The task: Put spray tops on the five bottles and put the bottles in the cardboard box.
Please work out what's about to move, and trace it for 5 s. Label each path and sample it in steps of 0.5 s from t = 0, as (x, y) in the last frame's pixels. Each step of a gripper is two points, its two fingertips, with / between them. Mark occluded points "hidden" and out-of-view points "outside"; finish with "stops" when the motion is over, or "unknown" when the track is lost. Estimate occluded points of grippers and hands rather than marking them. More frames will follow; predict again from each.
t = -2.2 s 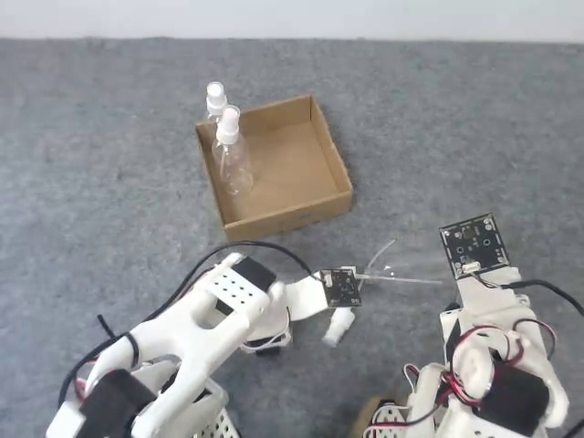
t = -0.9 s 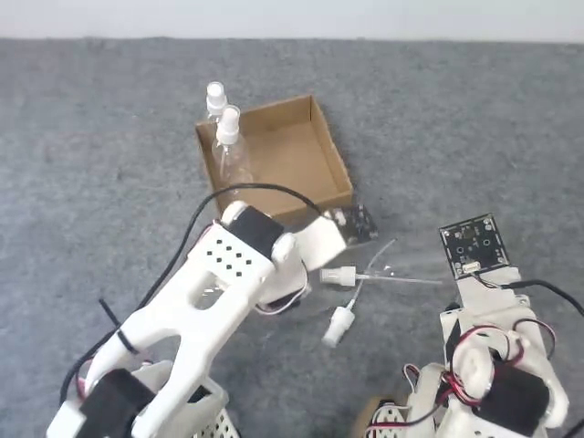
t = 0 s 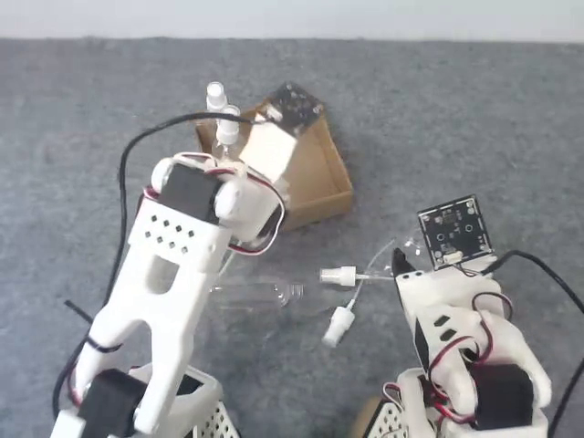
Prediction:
white spray top with tube: (254, 228) (263, 190) (229, 140) (215, 124) (206, 135) (198, 153) (219, 169) (245, 181) (263, 195) (275, 209) (284, 224)
clear plastic bottle: (429, 267) (394, 248) (355, 237) (328, 243) (306, 255) (286, 270) (279, 276) stops
left gripper: (257, 208)/(272, 216) (263, 170)/(281, 176) (224, 130)/(250, 133) (202, 114)/(236, 112) (191, 125)/(228, 121) (182, 143)/(221, 138) (203, 161)/(240, 155) (230, 172)/(265, 169) (250, 185)/(283, 186) (264, 199)/(296, 203) (276, 210)/(309, 218)
right gripper: (397, 248)/(447, 239) (361, 238)/(411, 224) (326, 233)/(370, 208) (301, 240)/(342, 215) (282, 257)/(318, 229) (264, 276)/(296, 244) (257, 284)/(287, 250) (257, 284)/(287, 250) (258, 283)/(288, 249) stops

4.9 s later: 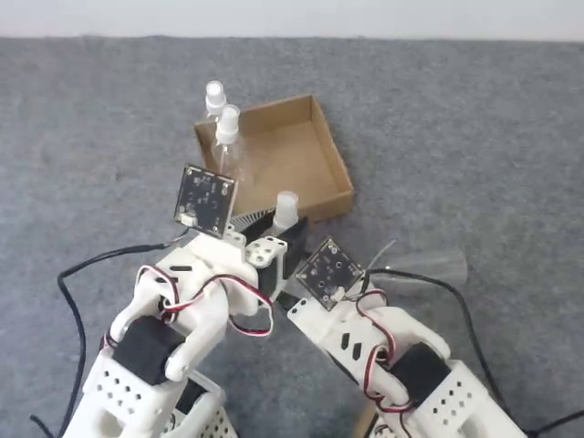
white spray top with tube: (285, 220) (280, 239) (282, 248) (288, 247) (294, 247) (298, 248) (302, 249) (302, 249) (302, 249) (298, 235) (284, 210)
clear plastic bottle: (281, 272) (281, 272) (288, 270) (296, 267) (298, 265) (298, 264) (297, 263) (297, 263) (297, 263) (291, 249) (276, 224)
left gripper: (276, 210)/(307, 217) (277, 210)/(316, 222) (268, 205)/(301, 214) (263, 201)/(289, 206) (233, 200)/(263, 202) (182, 198)/(219, 196) (139, 199)/(181, 192) (130, 208)/(167, 198) (120, 217)/(153, 204) stops
right gripper: (260, 281)/(291, 246) (260, 281)/(291, 246) (267, 279)/(298, 246) (274, 274)/(305, 244) (276, 270)/(310, 242) (276, 269)/(313, 242) (276, 268)/(316, 241) (276, 268)/(316, 240) (276, 268)/(316, 240) (270, 253)/(314, 225) (255, 228)/(301, 199)

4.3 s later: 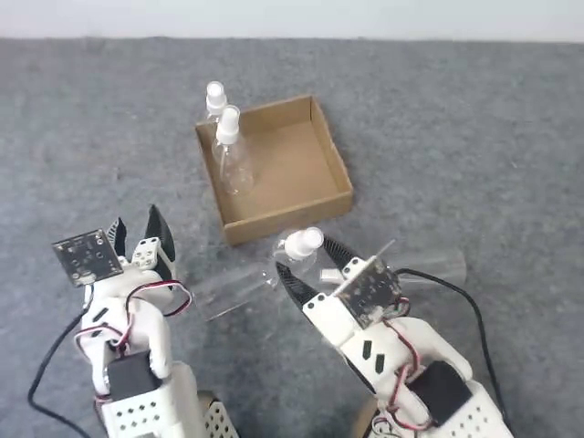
white spray top with tube: (303, 244) (288, 218) (274, 193) (253, 172) (231, 155) (237, 162) (238, 164) (239, 164) (243, 162) (246, 161) (249, 160)
clear plastic bottle: (296, 257) (281, 232) (266, 207) (251, 191) (237, 180) (244, 185) (245, 186) (246, 187) (247, 189) stops
right gripper: (276, 261)/(318, 234) (260, 236)/(305, 208) (245, 211)/(292, 182) (229, 193)/(275, 167) (213, 180)/(257, 158) (223, 183)/(263, 165) (223, 187)/(265, 169) (223, 188)/(266, 167) (223, 190)/(273, 160) (226, 197)/(280, 162) (234, 205)/(289, 168)

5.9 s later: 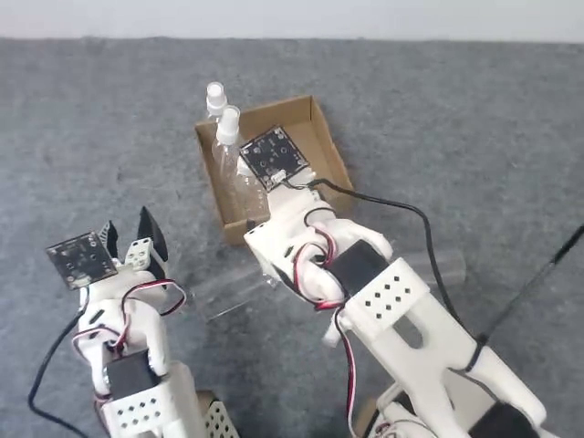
clear plastic bottle: (235, 288) (235, 288) (235, 288) (236, 290) (240, 294) (243, 295) (248, 292) (257, 294) stops
right gripper: (248, 221)/(303, 184) (239, 263)/(296, 243) (224, 278)/(279, 269) (218, 283)/(270, 275) (218, 286)/(270, 278) (222, 291)/(270, 279) (234, 304)/(274, 284) (245, 310)/(275, 282) (250, 314)/(276, 283) stops

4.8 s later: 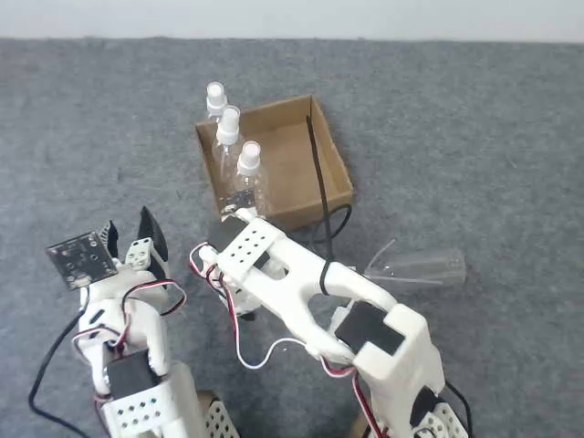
clear plastic bottle: (261, 296) hidden (256, 278) (287, 273) (339, 262) (400, 238) (435, 236) (463, 239) (491, 241) (497, 242) (497, 242)
left gripper: (110, 220)/(144, 206) (110, 220)/(144, 206) (110, 220)/(144, 206) (110, 220)/(144, 206) (111, 220)/(144, 206) (111, 220)/(146, 207) (161, 226)/(193, 223) (224, 233)/(253, 242) (287, 240)/(312, 262) (309, 248)/(328, 272) (321, 256)/(334, 280)
right gripper: (248, 318)/(276, 285) (252, 313)/(283, 280) (250, 306)/(283, 273) (275, 296)/(311, 265) (321, 282)/(363, 254) (375, 249)/(425, 233) (409, 238)/(460, 233) (437, 233)/(488, 239) (466, 227)/(516, 244) (472, 226)/(522, 245) (473, 226)/(523, 245)

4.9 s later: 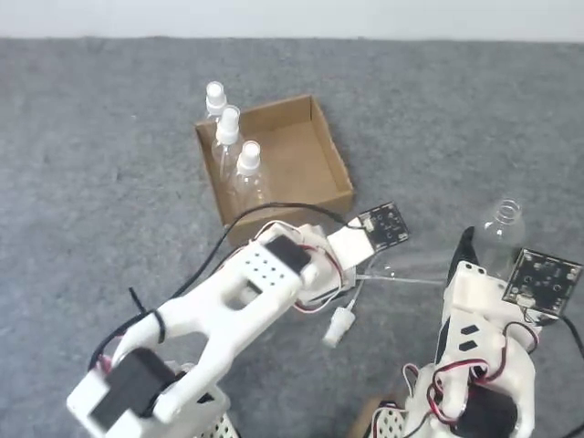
left gripper: (319, 255)/(333, 278) (326, 261)/(336, 286) (329, 268)/(337, 292) (327, 274)/(333, 297) (319, 274)/(326, 296) (318, 265)/(327, 288) (328, 261)/(332, 285) (326, 266)/(328, 288) (327, 266)/(328, 288) (329, 266)/(331, 282) (325, 277)/(327, 292)

